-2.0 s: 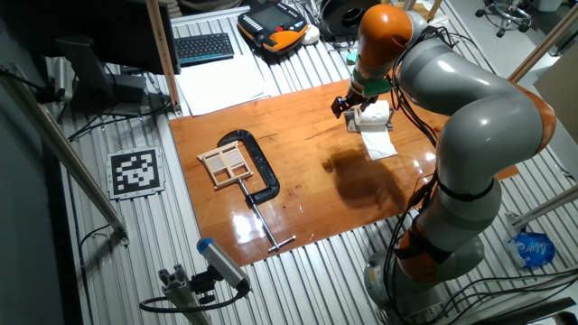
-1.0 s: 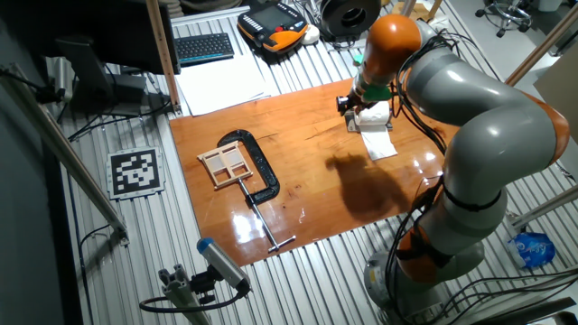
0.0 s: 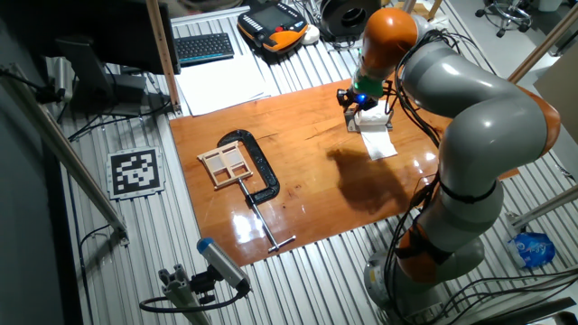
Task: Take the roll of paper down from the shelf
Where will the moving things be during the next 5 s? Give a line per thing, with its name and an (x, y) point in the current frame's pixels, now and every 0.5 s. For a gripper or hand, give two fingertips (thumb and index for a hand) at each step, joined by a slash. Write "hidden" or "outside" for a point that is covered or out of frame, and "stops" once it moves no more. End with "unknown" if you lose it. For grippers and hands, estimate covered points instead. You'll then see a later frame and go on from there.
gripper: (346, 112)/(352, 114) (345, 112)/(353, 115) (345, 111)/(353, 115) (346, 110)/(353, 115) (346, 110)/(352, 115) (342, 113)/(349, 118) (337, 118)/(344, 123) (345, 111)/(351, 116) (357, 105)/(363, 110) (365, 103)/(370, 108) (365, 102)/(370, 108)

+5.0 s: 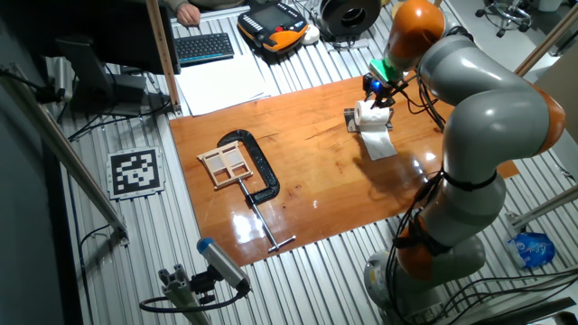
gripper: (365, 102)/(370, 108) (366, 102)/(370, 109) (365, 99)/(371, 111) (366, 96)/(371, 107) (369, 90)/(375, 104) (370, 86)/(378, 105) (371, 88)/(379, 108) (370, 90)/(378, 111) stops

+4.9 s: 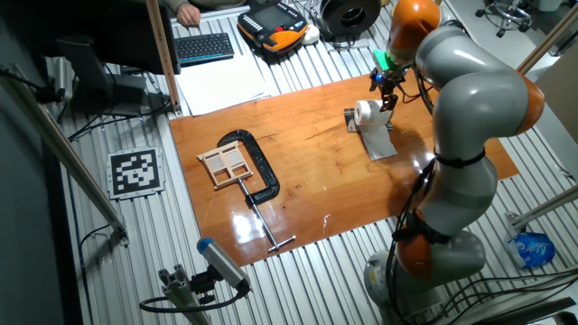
white paper roll: (374, 124) (374, 124) (374, 124) (374, 124) (374, 124) (374, 125) (371, 125) (367, 126) (362, 127) stops
gripper: (370, 93)/(379, 111) (369, 94)/(378, 113) (366, 98)/(374, 118) (365, 101)/(373, 120) (364, 104)/(371, 122) (364, 107)/(370, 121) (363, 106)/(369, 119) (355, 109)/(360, 122) (350, 109)/(355, 122) stops

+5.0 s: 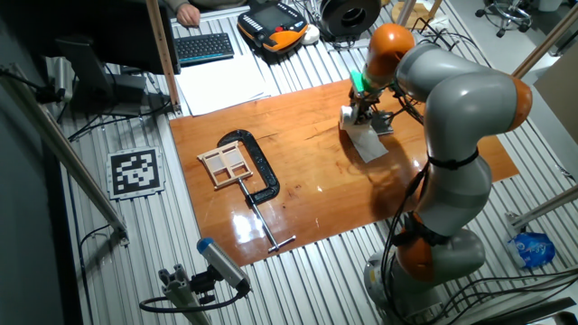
white paper roll: (360, 128) (359, 128) (359, 129) (349, 130) (340, 132) (333, 135) (331, 137) stops
gripper: (349, 110)/(354, 123) (348, 110)/(355, 123) (347, 111)/(354, 124) (337, 113)/(343, 126) (328, 115)/(334, 128) (321, 118)/(329, 130) (319, 121)/(330, 133) (318, 124)/(330, 133) stops

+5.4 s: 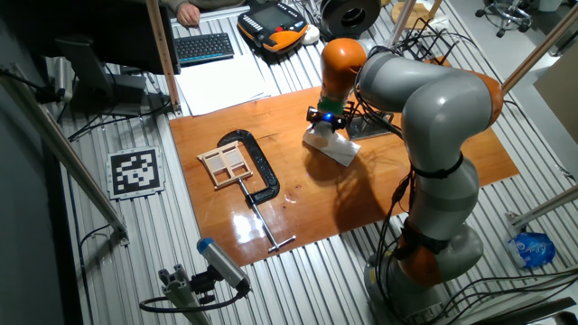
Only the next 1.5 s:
human hand: (200, 18)/(198, 23) (208, 26)/(207, 33) (215, 32)/(214, 41) (215, 32)/(214, 41)

